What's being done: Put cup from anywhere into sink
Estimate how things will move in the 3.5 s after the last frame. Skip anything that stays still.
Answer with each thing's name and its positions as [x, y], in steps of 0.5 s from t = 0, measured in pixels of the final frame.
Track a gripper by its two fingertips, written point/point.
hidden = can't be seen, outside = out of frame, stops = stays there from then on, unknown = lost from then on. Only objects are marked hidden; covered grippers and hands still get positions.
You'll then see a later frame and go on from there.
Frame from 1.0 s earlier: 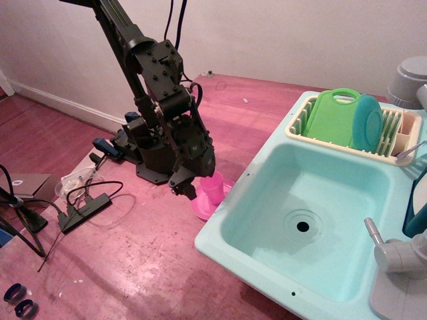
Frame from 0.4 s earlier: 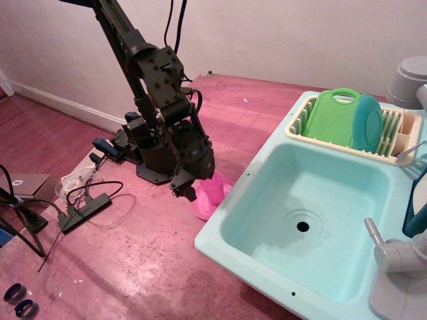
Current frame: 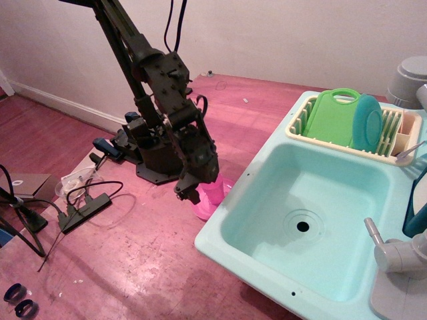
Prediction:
pink plastic cup: [213, 187] [214, 189] hidden hidden [232, 136] [238, 120] hidden [288, 188]
black robot gripper: [196, 203]/[216, 179] [205, 208]/[223, 186] [214, 207]/[223, 193] [220, 197]/[228, 186] [228, 149]/[237, 137] [247, 144]/[255, 130] [306, 191]/[313, 175] [287, 209]/[295, 194]

